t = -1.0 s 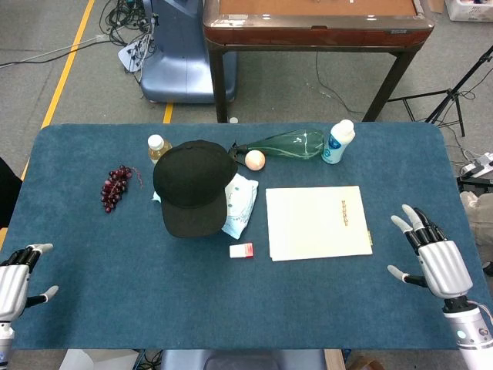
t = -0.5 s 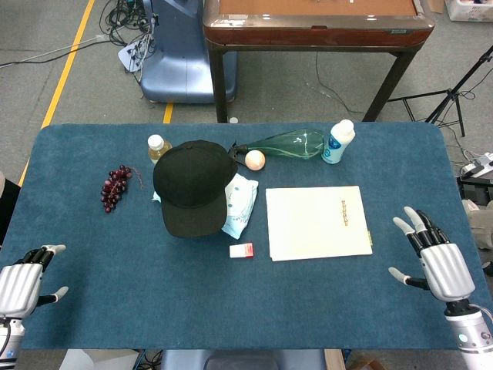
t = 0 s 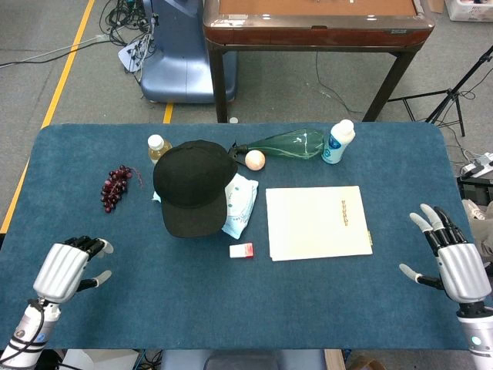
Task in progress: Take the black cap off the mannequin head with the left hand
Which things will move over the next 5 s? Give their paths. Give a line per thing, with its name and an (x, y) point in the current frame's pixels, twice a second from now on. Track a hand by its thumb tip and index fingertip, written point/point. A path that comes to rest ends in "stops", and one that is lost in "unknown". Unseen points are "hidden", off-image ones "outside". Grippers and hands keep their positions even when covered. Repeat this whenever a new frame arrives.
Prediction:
black cap: (193, 187) (193, 187) (193, 187) (193, 187) (193, 185) (193, 185) (193, 183) (193, 181) (195, 174) (196, 164) (196, 149)
left robot hand: (109, 273)/(111, 251) (152, 261)/(153, 244) (171, 249)/(171, 234) (180, 243)/(179, 230) (184, 236)/(181, 221) (182, 235)/(179, 218) (177, 229)/(177, 217) (175, 224)/(175, 214) (173, 208)/(172, 200) (173, 191)/(171, 184) (169, 172)/(168, 164)
right robot hand: (401, 266)/(411, 215) (407, 263)/(420, 210) (410, 262)/(425, 209) (410, 262)/(423, 209) (410, 262)/(423, 209) (409, 261)/(422, 209) (408, 261)/(421, 209) (408, 261)/(421, 209) (408, 261)/(419, 209) stops

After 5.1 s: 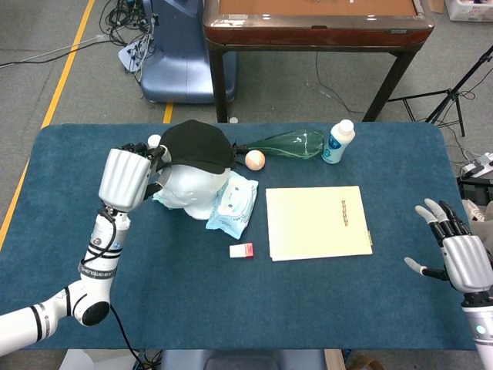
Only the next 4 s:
black cap: (196, 146) (182, 129) (153, 120) (104, 141) (110, 181) (115, 205) (112, 227) (110, 246) (110, 251)
left robot hand: (169, 168)/(167, 160) (154, 153)/(151, 144) (119, 142)/(114, 133) (76, 171)/(72, 163) (82, 207)/(79, 200) (89, 235)/(87, 228) (84, 270)/(89, 237) (68, 294)/(76, 242) (57, 284)/(61, 251)

